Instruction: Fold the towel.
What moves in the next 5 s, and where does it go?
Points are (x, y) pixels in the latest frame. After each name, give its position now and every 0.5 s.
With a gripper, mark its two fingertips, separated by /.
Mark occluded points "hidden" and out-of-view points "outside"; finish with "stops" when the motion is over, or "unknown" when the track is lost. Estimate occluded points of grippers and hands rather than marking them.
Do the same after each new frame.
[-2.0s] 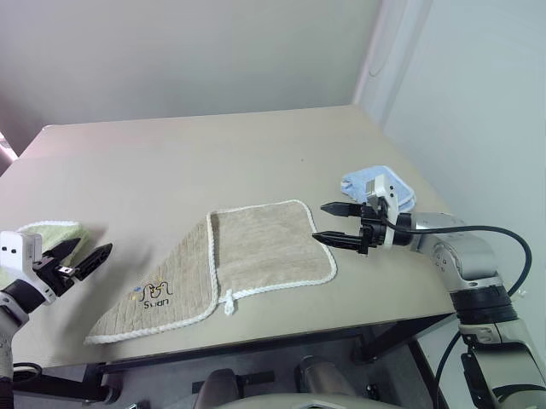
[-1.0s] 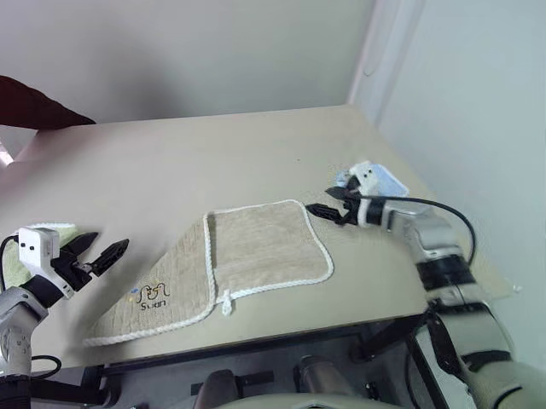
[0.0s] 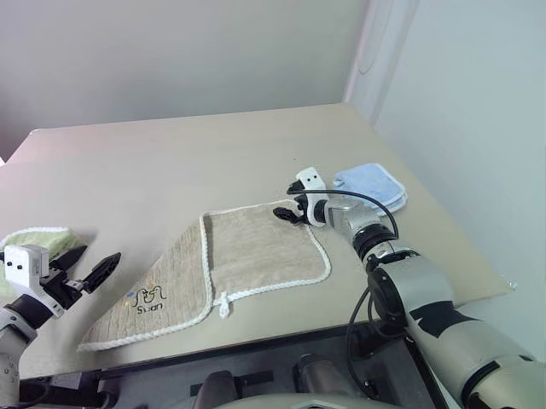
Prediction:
beige towel with white trim: (222, 268) (222, 268) (220, 251) (238, 228) (245, 221) (247, 221) (251, 221) (253, 220) (246, 221) stops
left gripper: (87, 245)/(120, 253) (88, 245)/(122, 253) (78, 227)/(113, 236) (119, 209)/(152, 228) (182, 246)/(208, 273) (202, 258)/(221, 276) (214, 269)/(224, 278) (220, 271)/(224, 273) (200, 268)/(205, 272) (201, 263)/(214, 275) (214, 266)/(226, 277)
right gripper: (291, 199)/(273, 210) (287, 203)/(282, 207) (274, 162)/(272, 164) (289, 137)/(288, 140) (291, 133)/(289, 135) (291, 136)/(290, 138) (294, 138)/(293, 140) (297, 141)/(295, 143) (297, 146)/(295, 148) (298, 151)/(296, 153) (299, 151)/(297, 153)

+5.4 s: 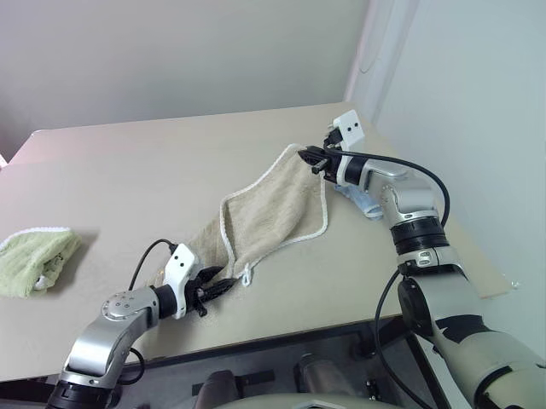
beige towel with white trim: (246, 227) (245, 226) (243, 226) (242, 227) (232, 198) (220, 163) (213, 166) (222, 229) (226, 262) (229, 256) (230, 254)
left gripper: (224, 268)/(236, 279) (214, 269)/(219, 272) (207, 269)/(217, 277) (207, 269)/(212, 273) (173, 213)/(177, 215) (131, 143)/(135, 144) (107, 135)/(110, 137) (113, 224)/(117, 226) (117, 269)/(121, 270) (125, 248)/(129, 249) (122, 238)/(137, 246)
right gripper: (299, 151)/(298, 153) (299, 151)/(298, 153) (299, 152)/(298, 153) (299, 152)/(298, 153) (308, 135)/(306, 137) (318, 114)/(316, 116) (322, 130)/(319, 132) (329, 209)/(326, 210) (333, 247)/(329, 249) (329, 233)/(326, 235) (333, 225)/(324, 231)

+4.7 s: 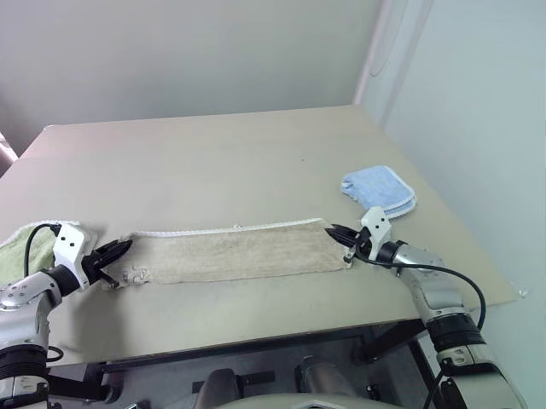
beige towel with white trim: (230, 253) (230, 254) (230, 254) (230, 254) (230, 254) (229, 253) (253, 252) (284, 250) (287, 246) (265, 250) (250, 255)
left gripper: (129, 239)/(132, 241) (120, 233)/(140, 243) (116, 208)/(144, 223) (159, 225)/(183, 242) (169, 231)/(191, 249) stops
right gripper: (328, 227)/(324, 229) (336, 222)/(327, 228) (345, 210)/(341, 209) (328, 268)/(331, 256) (331, 273)/(323, 258) (333, 263)/(320, 244) (354, 251)/(344, 239) (383, 239)/(378, 234) (370, 224)/(367, 222) (315, 240)/(313, 239) (266, 260)/(264, 259)

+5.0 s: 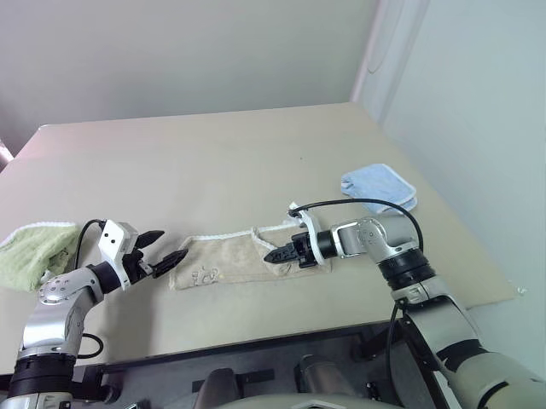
left gripper: (165, 232)/(189, 250) (165, 231)/(189, 250) (163, 232)/(186, 249) (157, 236)/(181, 251) (154, 239)/(178, 255) (148, 251)/(170, 259) (175, 281)/(186, 281) (189, 292)/(196, 286) (182, 283)/(190, 271) (178, 278)/(186, 263) (181, 280)/(185, 276)
right gripper: (266, 260)/(264, 259) (257, 256)/(254, 256) (257, 244)/(250, 255) (263, 223)/(255, 243) (250, 239)/(243, 270) (251, 224)/(241, 251) (250, 217)/(236, 239) (251, 215)/(236, 237) (254, 213)/(238, 235) stops

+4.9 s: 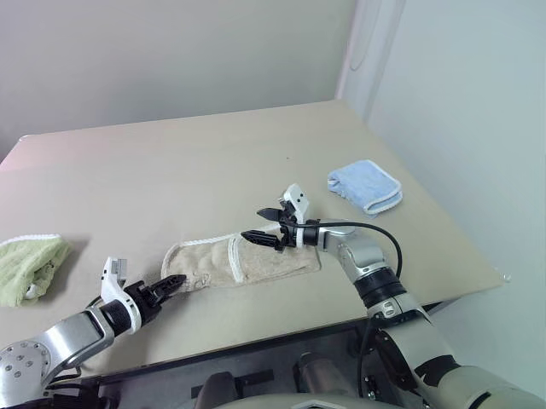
beige towel with white trim: (241, 258) (240, 258) (179, 259) (207, 255) (225, 258) (230, 259) (236, 260) (239, 260) stops
left gripper: (182, 281)/(186, 276) (180, 277)/(183, 273) (113, 261)/(117, 258) (170, 238)/(173, 235) (211, 257)/(214, 254) (225, 262)/(228, 261) (239, 268)/(243, 267) (233, 245)/(243, 250) (243, 246)/(249, 271) (258, 255)/(258, 281) (257, 249)/(258, 273)
right gripper: (257, 211)/(241, 233) (250, 203)/(237, 225) (273, 208)/(261, 228) (278, 220)/(267, 244) (285, 226)/(272, 249) (289, 225)/(275, 248) (293, 224)/(278, 246) (297, 215)/(281, 234) (301, 208)/(287, 225) (311, 215)/(295, 233) (305, 217)/(290, 233)

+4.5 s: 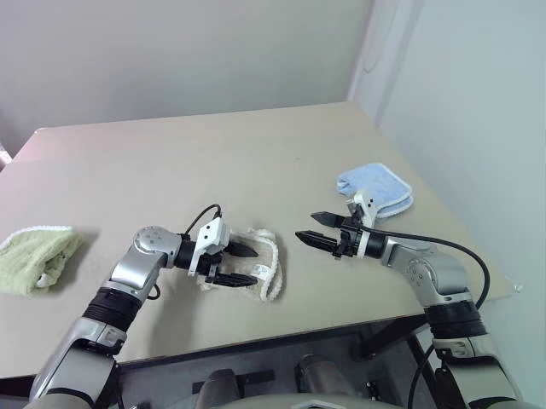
beige towel with white trim: (241, 262) (242, 261) (243, 260) (243, 260) (243, 260) (239, 260) (236, 262) (233, 258) (247, 231) (323, 146) (378, 152)
left gripper: (258, 255)/(258, 281) (257, 249)/(258, 273) (255, 243)/(259, 264) (234, 243)/(242, 264) (214, 249)/(225, 269) (212, 245)/(223, 266) (211, 244)/(222, 265) (203, 242)/(215, 263) (192, 236)/(205, 255) (185, 237)/(199, 254) (196, 240)/(210, 257)
right gripper: (311, 215)/(295, 233) (305, 217)/(290, 233) (299, 219)/(284, 233) (287, 242)/(276, 246) (274, 270)/(265, 265) (263, 267)/(251, 257) (252, 268)/(237, 256) (245, 261)/(241, 259) (259, 231)/(257, 230) (331, 149)/(329, 146) (384, 154)/(383, 151)

